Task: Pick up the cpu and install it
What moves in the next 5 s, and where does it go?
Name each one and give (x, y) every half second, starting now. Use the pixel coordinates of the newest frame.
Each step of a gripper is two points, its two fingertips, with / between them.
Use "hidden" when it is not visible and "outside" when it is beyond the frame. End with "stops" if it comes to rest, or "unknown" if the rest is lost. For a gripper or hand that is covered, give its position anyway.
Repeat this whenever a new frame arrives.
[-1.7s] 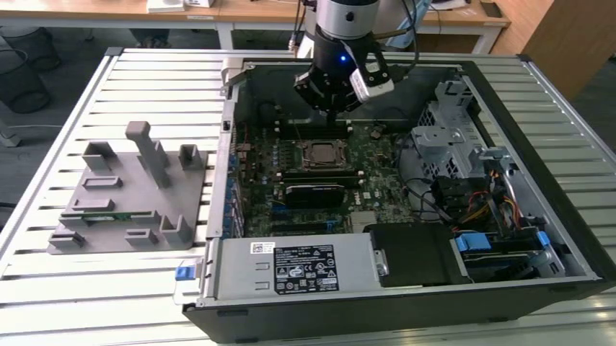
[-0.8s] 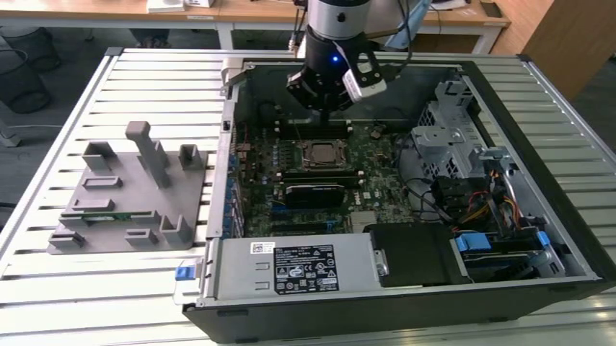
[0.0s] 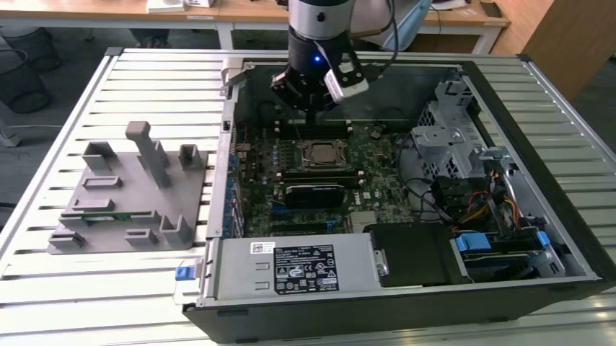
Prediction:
gripper: (310, 128)/(309, 128) (301, 128)/(301, 128) (297, 130)/(296, 130) (296, 130)/(295, 130) (292, 131)/(291, 131) (290, 130)/(290, 130) (290, 129)/(289, 129) (289, 127)/(289, 127) stops

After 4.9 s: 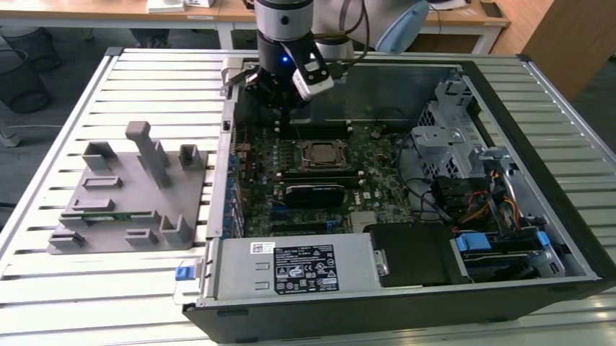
thin metal CPU socket lever: (297, 133) (299, 132) (300, 131) (301, 131) (310, 131) (318, 132) stops
gripper: (286, 125)/(285, 125) (286, 124)/(286, 124) (290, 124)/(289, 124) (297, 124)/(297, 124) (305, 124)/(305, 124) (307, 123)/(306, 123) (307, 124)/(307, 124) (310, 127)/(310, 127) (312, 128)/(312, 128) stops

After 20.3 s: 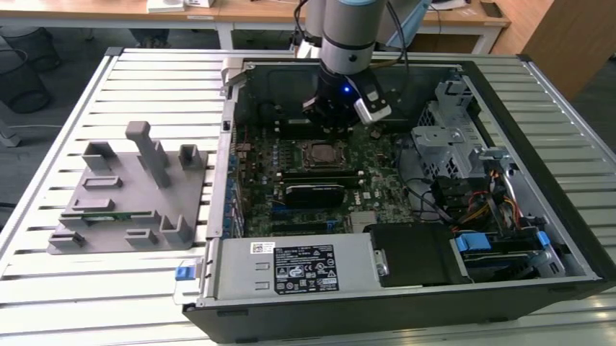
gripper: (331, 142)/(331, 142) (332, 144)/(332, 144) (332, 146)/(332, 146) (333, 146)/(332, 146) (334, 139)/(334, 139) (335, 136)/(334, 136) (336, 141)/(335, 141) (337, 151)/(337, 151) (338, 156)/(338, 156) stops

